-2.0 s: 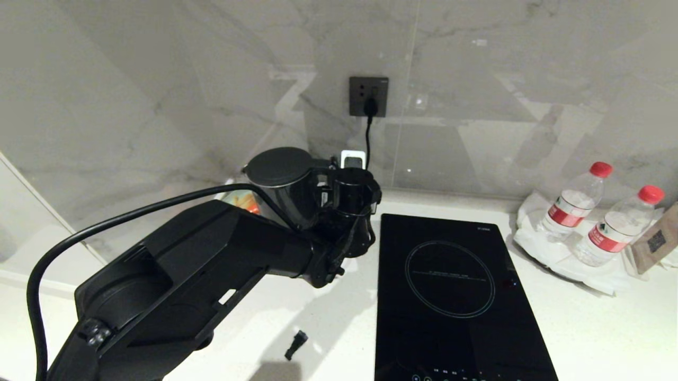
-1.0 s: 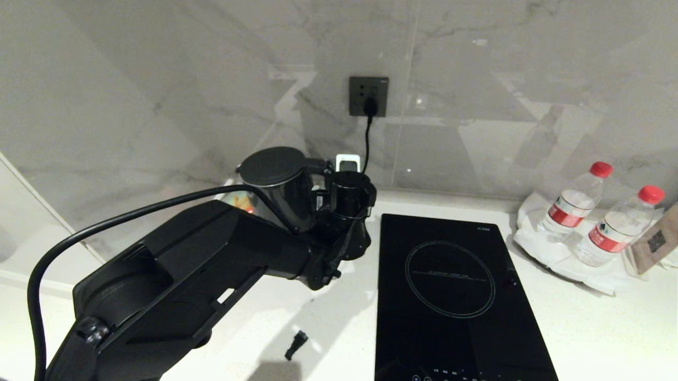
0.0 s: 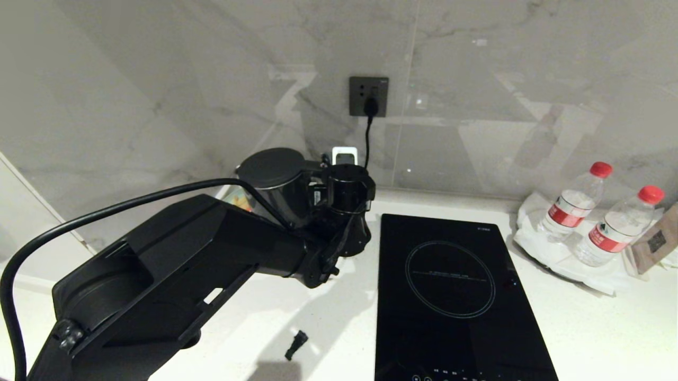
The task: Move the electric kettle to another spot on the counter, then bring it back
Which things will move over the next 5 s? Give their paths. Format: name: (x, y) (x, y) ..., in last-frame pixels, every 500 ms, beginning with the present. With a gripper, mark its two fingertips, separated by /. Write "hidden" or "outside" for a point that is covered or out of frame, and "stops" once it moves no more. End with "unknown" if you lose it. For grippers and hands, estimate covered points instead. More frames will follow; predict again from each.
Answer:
black electric kettle: (285, 205) (288, 206) (289, 205) (280, 199) (270, 187) (245, 201) (217, 215) (208, 221) (199, 238) (173, 280) (133, 307)
robot's left gripper: (315, 176)/(361, 175) (323, 175)/(351, 174) (331, 175)/(342, 174) (323, 160)/(334, 160) (317, 146)/(329, 145) (296, 165)/(309, 165) (279, 169)/(294, 169) (274, 172)/(289, 172) (265, 187)/(280, 188) (245, 220)/(262, 220) (203, 247)/(221, 247)

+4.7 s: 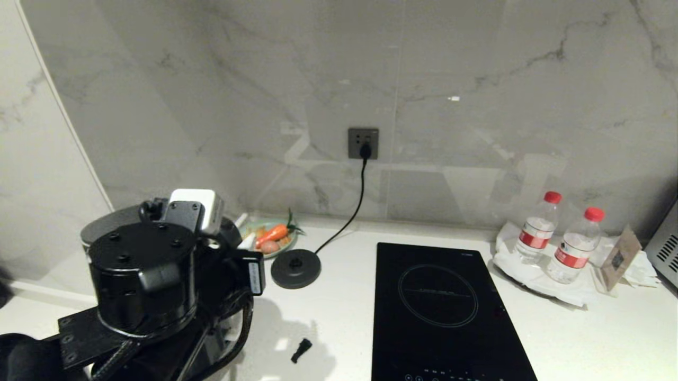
black electric kettle: (161, 295) (119, 313) (115, 315) (113, 315) (111, 316) (103, 318) (106, 315) (106, 314) (106, 312) (100, 309) (100, 300)
robot's left gripper: (232, 232)/(249, 233) (193, 248)/(211, 248) (188, 251)/(207, 250) (186, 248)/(204, 248) (183, 252)/(202, 251) (177, 253)/(195, 251) (178, 250)/(196, 249) (178, 248)/(196, 247) (178, 248)/(196, 247) (173, 246)/(191, 244) (145, 238)/(162, 235)

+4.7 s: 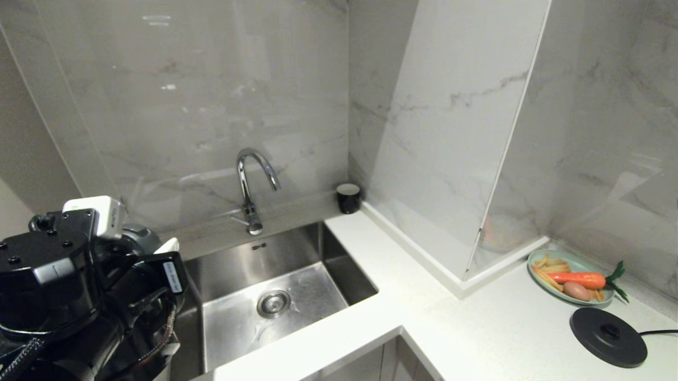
black electric kettle: (95, 307) (104, 293) (120, 279) (121, 286) (117, 297) (114, 304) (114, 305) (113, 307) stops
robot's left gripper: (155, 243)/(173, 240) (150, 228)/(165, 226) (162, 214)/(175, 212) (158, 230)/(170, 228) (157, 251)/(169, 248) (162, 280)/(173, 278) (164, 279)/(174, 277) (164, 271)/(174, 269) (151, 275)/(184, 268) (150, 291)/(196, 282) (141, 304)/(193, 292)

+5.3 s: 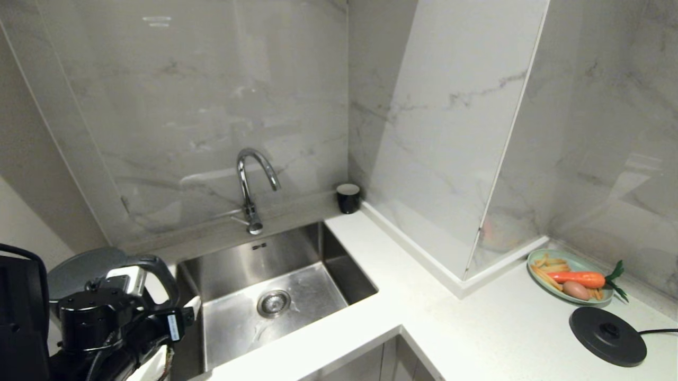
robot's left gripper: (141, 309)/(197, 298) (137, 285)/(197, 275) (115, 251)/(183, 247) (90, 233)/(165, 228) (35, 258)/(125, 256) outside/(77, 290) outside/(20, 309) outside outside outside outside

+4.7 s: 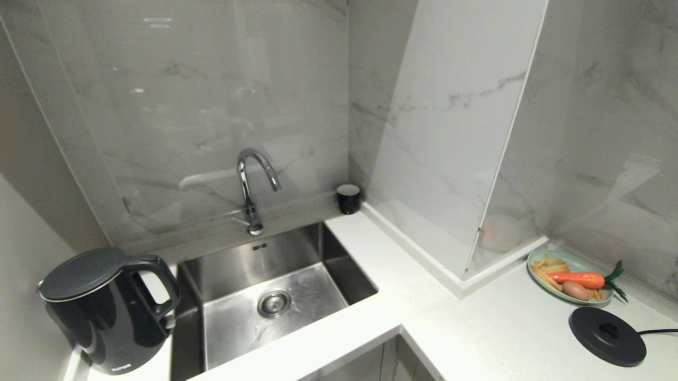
black electric kettle: (109, 309) (109, 309) (106, 310) (15, 355) hidden hidden hidden hidden hidden hidden hidden

